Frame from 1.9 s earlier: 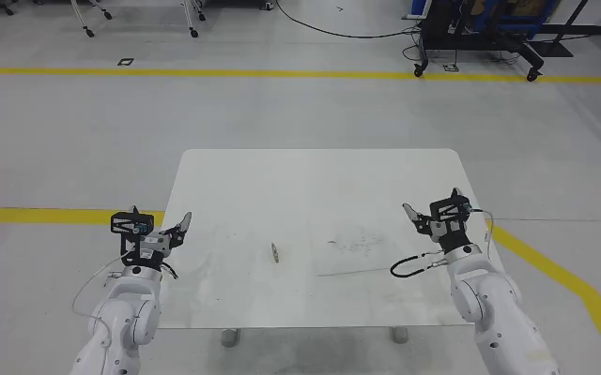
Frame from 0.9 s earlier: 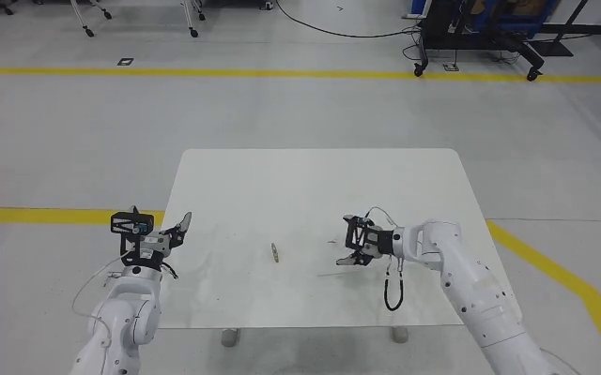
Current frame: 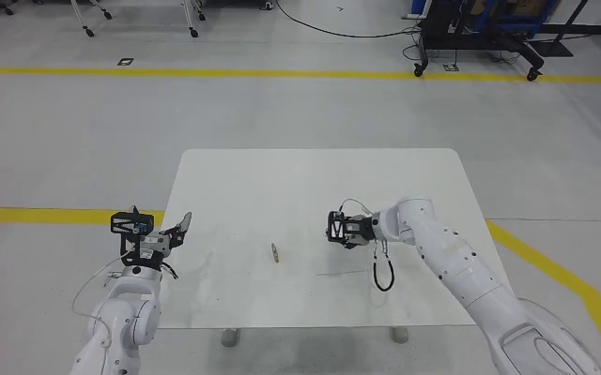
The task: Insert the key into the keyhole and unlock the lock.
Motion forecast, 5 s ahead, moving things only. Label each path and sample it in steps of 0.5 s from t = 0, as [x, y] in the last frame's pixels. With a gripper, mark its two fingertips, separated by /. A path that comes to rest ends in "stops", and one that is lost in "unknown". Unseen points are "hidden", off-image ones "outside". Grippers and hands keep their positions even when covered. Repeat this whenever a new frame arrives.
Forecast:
small silver key: [328, 232] [327, 227] [319, 222] [311, 217] [311, 216] [310, 216] [307, 218] [303, 220] [307, 238] [311, 252] [316, 249]
robot's left gripper: [136, 209]/[196, 216] [136, 209]/[196, 216] [125, 210]/[188, 215] [251, 206]/[264, 206] [299, 208]/[305, 214] [311, 214]/[314, 218] [308, 212]/[308, 213] [301, 206]/[301, 207] [307, 248]/[307, 248] [311, 252]/[311, 252] [312, 252]/[312, 252]
robot's right gripper: [328, 237]/[328, 237] [327, 226]/[327, 225] [328, 222]/[328, 222] [315, 214]/[315, 214] [317, 216]/[317, 216] [315, 213]/[315, 213] [313, 214]/[313, 214] [318, 230]/[317, 210] [323, 260]/[316, 241] [317, 258]/[313, 249] [311, 256]/[311, 256]

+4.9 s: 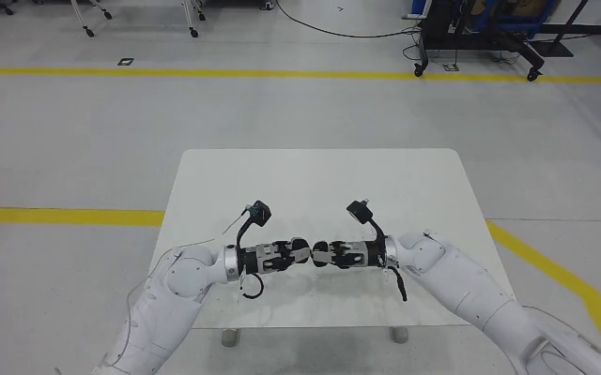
small silver key: [312, 253] [333, 233] [348, 220] [350, 218] [350, 218] [339, 216] [324, 213] [323, 211] [325, 211] [321, 214] [317, 217]
brass padlock: hidden [275, 253] [275, 253] [278, 253] [281, 252] [286, 239] [291, 223] [295, 216] [298, 210] [300, 208] [302, 206]
robot's left gripper: [312, 251]/[312, 252] [285, 229]/[299, 245] [257, 242]/[295, 271] [270, 241]/[290, 254] [281, 251]/[282, 251] [283, 224]/[283, 224] [289, 214]/[289, 213] [291, 209]/[291, 208] [303, 203]/[303, 202] stops
robot's right gripper: [311, 256]/[310, 256] [325, 241]/[325, 241] [352, 222]/[352, 222] [352, 222]/[352, 222] [352, 222]/[352, 222] [352, 222]/[352, 222] [327, 217]/[327, 217] [322, 212]/[322, 212] [326, 212]/[326, 213] [314, 220]/[314, 220] [315, 219]/[315, 219]

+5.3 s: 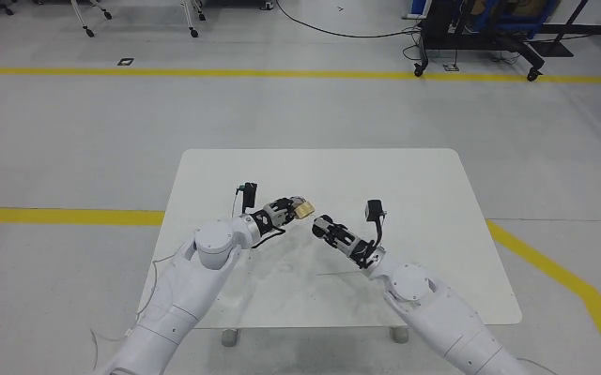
small silver key: [316, 219] [312, 219] [311, 216] [310, 214] hidden hidden [304, 208] [309, 215] stops
robot's right gripper: [314, 219]/[314, 219] [311, 220]/[311, 220] [310, 215]/[310, 215] [315, 210]/[318, 223] [339, 199]/[319, 207] [324, 206]/[306, 212] [323, 215]/[299, 235] [308, 222]/[299, 233] [314, 214]/[304, 225] [310, 216]/[307, 220] [310, 213]/[310, 214]

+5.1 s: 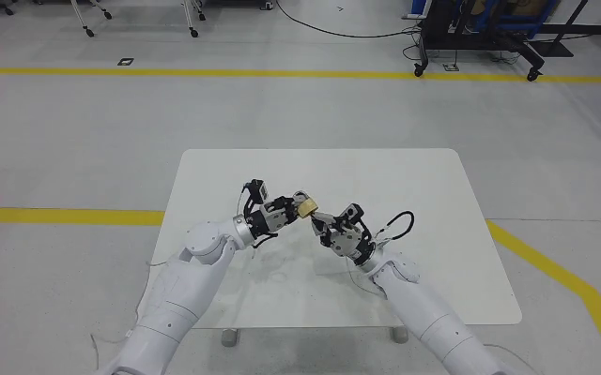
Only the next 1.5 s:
small silver key: [312, 216] [320, 226] [329, 237] [328, 247]
brass padlock: [305, 204] [313, 214] [321, 224] [325, 233]
robot's left gripper: [312, 199]/[312, 199] [308, 195]/[308, 195] [318, 211]/[318, 211] [323, 230]/[332, 223]
robot's right gripper: [312, 212]/[311, 212] [320, 208]/[318, 210] [404, 188]/[357, 208] [407, 188]/[358, 208]

